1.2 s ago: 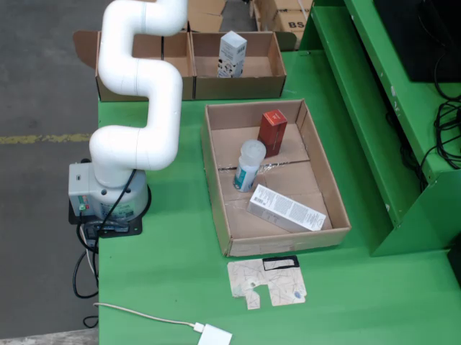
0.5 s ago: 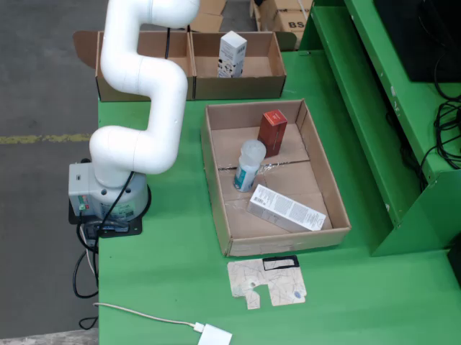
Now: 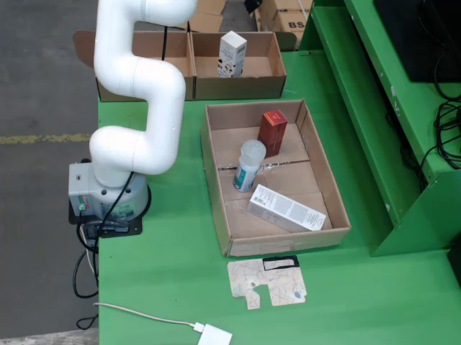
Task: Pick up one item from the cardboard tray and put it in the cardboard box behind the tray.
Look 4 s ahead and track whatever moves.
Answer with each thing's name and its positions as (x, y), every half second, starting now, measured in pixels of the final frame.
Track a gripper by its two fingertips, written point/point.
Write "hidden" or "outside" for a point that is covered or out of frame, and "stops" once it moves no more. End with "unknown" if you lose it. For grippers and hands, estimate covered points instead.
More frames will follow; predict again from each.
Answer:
black robot gripper: (258, 6)/(250, 13) (249, 32)/(237, 36) (242, 69)/(227, 67) (238, 101)/(222, 95) (236, 122)/(223, 114) (235, 142)/(224, 134) (250, 152)/(240, 144) (257, 161)/(248, 153) (258, 164)/(249, 156)

